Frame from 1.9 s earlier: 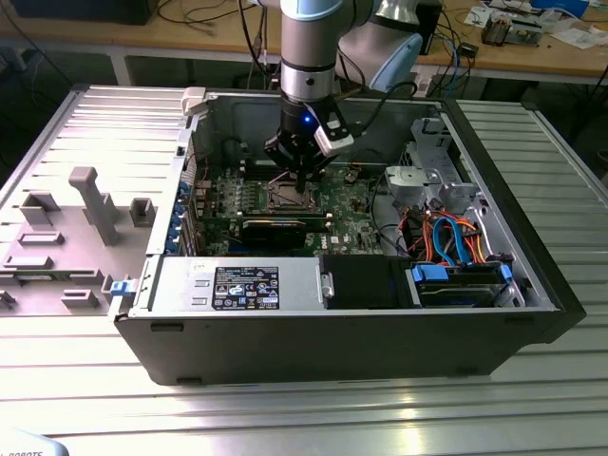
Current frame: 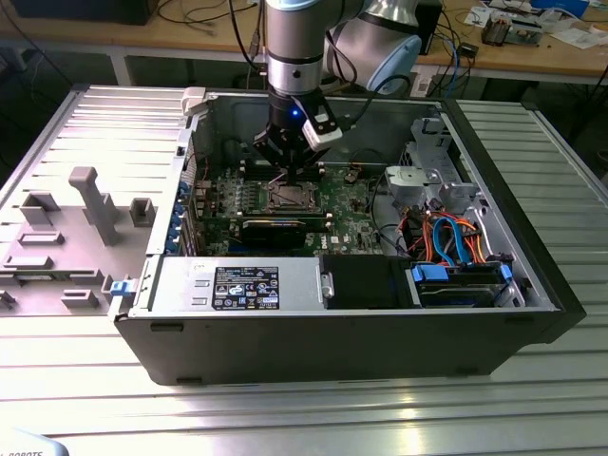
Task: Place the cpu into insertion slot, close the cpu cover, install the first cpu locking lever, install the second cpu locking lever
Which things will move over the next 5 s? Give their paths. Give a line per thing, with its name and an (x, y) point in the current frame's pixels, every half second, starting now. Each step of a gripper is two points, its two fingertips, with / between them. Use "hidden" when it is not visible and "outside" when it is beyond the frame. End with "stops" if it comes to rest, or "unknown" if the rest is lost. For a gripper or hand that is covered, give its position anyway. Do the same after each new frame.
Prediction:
gripper: (291, 184)/(291, 184) (291, 184)/(290, 184) (289, 185)/(289, 185) (289, 185)/(288, 185) (289, 185)/(288, 185) (284, 185)/(284, 185) (282, 181)/(282, 181) (282, 178)/(282, 178) (282, 175)/(282, 175) stops

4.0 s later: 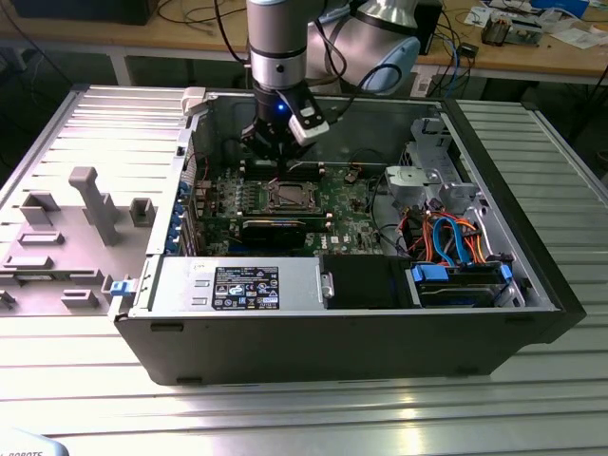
gripper: (282, 175)/(282, 175) (282, 174)/(282, 174) (283, 172)/(282, 172) (284, 171)/(284, 171) (290, 172)/(290, 172) (293, 173)/(293, 173) (295, 175)/(295, 175) (297, 177)/(296, 177) stops

